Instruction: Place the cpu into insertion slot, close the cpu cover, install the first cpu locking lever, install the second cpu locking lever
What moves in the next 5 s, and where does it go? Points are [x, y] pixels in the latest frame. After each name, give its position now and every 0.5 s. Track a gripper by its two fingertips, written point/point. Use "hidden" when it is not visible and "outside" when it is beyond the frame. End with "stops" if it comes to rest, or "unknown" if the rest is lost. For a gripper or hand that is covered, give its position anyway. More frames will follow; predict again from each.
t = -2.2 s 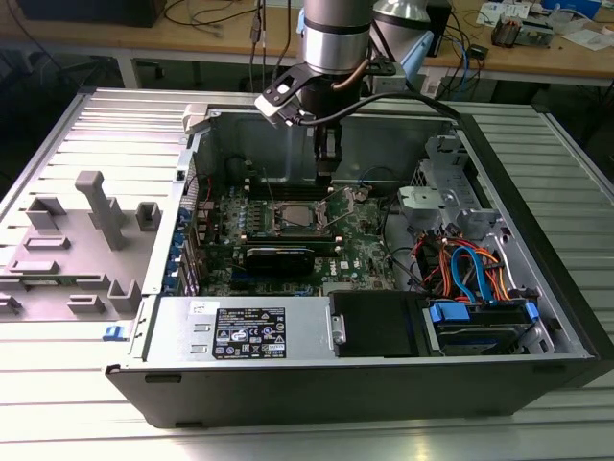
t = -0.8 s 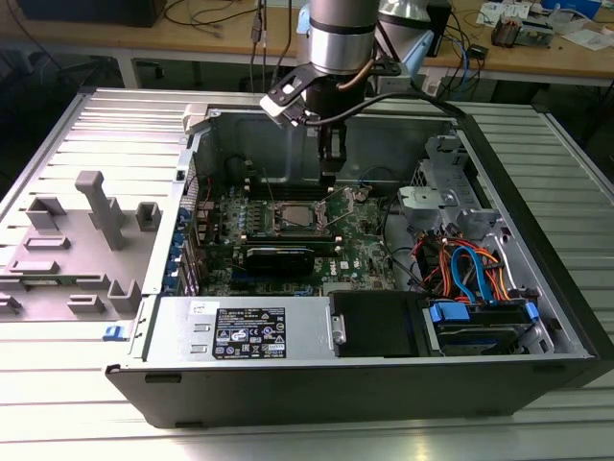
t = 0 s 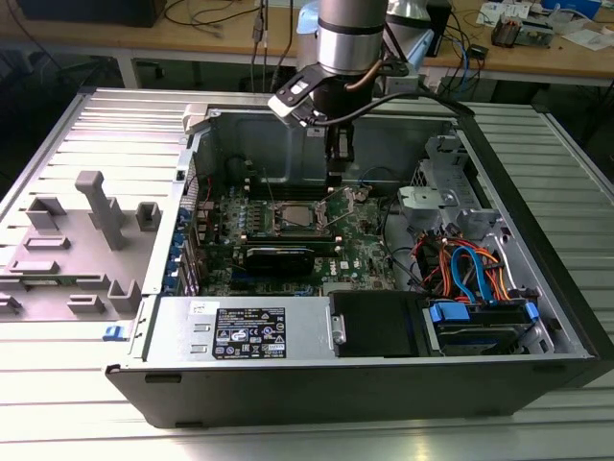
gripper: [332, 185]/[332, 185] [335, 185]/[335, 185] [339, 185]/[339, 185] [341, 185]/[341, 185] [343, 185]/[343, 185] [345, 185]/[345, 185] [346, 185]/[346, 185] [351, 185]/[350, 185] stops

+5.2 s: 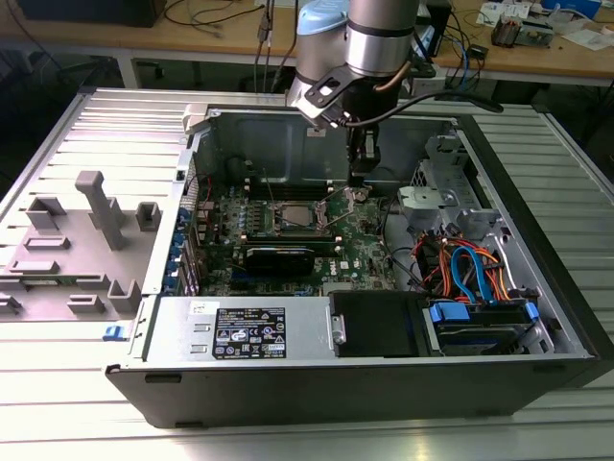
gripper: [354, 185]/[354, 185] [356, 185]/[356, 185] [359, 186]/[359, 186] [364, 190]/[364, 190] [365, 195]/[365, 195] [365, 198]/[365, 198] [364, 202]/[364, 201] [363, 202]/[363, 202] [359, 202]/[359, 202] [356, 200]/[356, 199] [351, 199]/[350, 199]

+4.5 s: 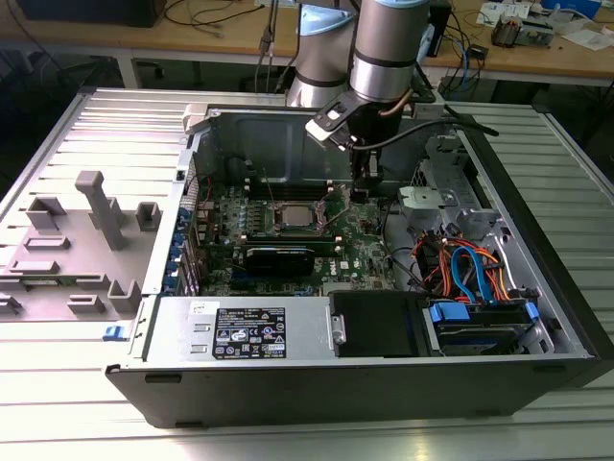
metal CPU socket cover: [334, 206] [331, 206] [329, 205] [327, 204] [326, 204] [326, 204] [326, 204] stops
gripper: [356, 200]/[356, 199] [351, 199]/[350, 199] [344, 198]/[344, 198] [341, 198]/[341, 198] [341, 198]/[341, 198] [340, 198]/[340, 198] [340, 198]/[340, 198] [339, 198]/[339, 198] [338, 198]/[338, 198] [336, 198]/[336, 198] [332, 198]/[332, 198]

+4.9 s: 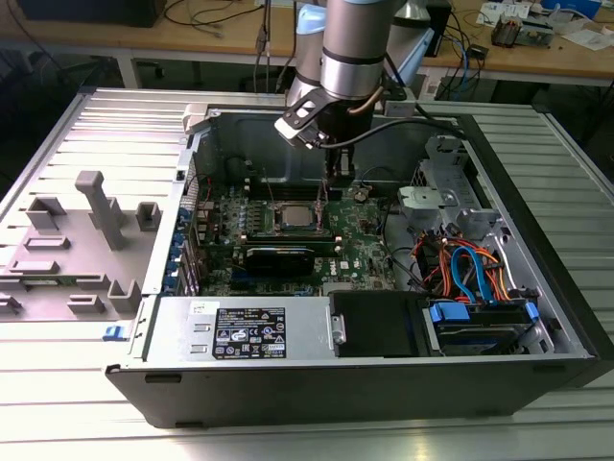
metal CPU socket cover: [321, 204] [319, 204] [299, 214] stops
gripper: [333, 198]/[333, 198] [330, 198]/[330, 198] [329, 198]/[329, 198] [328, 198]/[328, 198] [323, 200]/[323, 200] [317, 201]/[317, 201] [314, 202]/[313, 202] [310, 204]/[310, 203] [305, 205]/[305, 205] [297, 207]/[297, 207] [287, 212]/[287, 212]

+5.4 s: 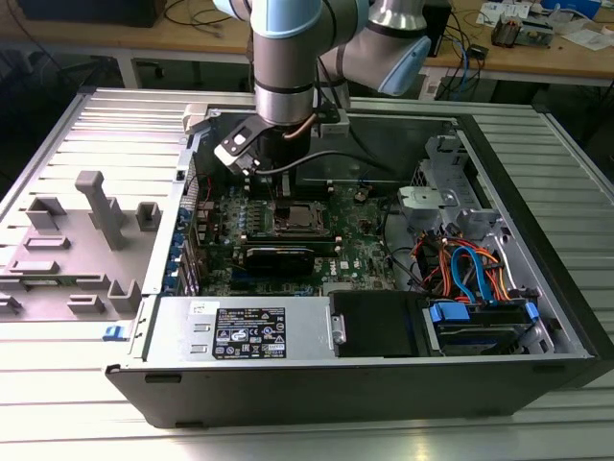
gripper: [282, 215]/[282, 214] [284, 214]/[284, 214] [293, 214]/[293, 214] [298, 214]/[298, 214] [298, 214]/[298, 214] [298, 214]/[298, 214] [298, 212]/[298, 212] [299, 208]/[298, 208] [299, 205]/[299, 204] stops

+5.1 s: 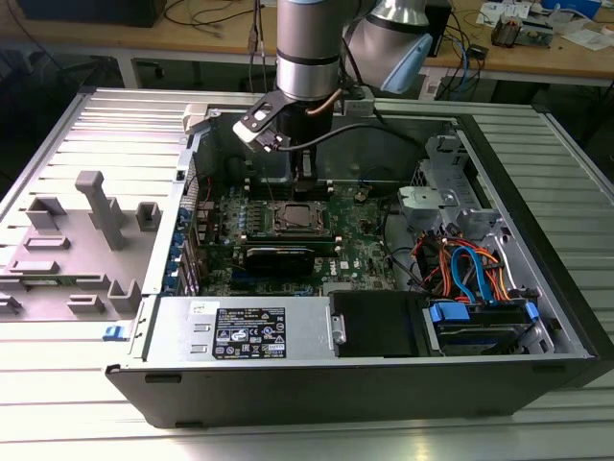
gripper: [299, 200]/[299, 199] [299, 197]/[299, 197] [300, 192]/[300, 191] [300, 191]/[300, 191] [301, 191]/[301, 191] [302, 191]/[301, 191] [303, 191]/[302, 191] [304, 190]/[304, 190] [304, 187]/[304, 186] [305, 182]/[304, 182] [305, 181]/[305, 180]

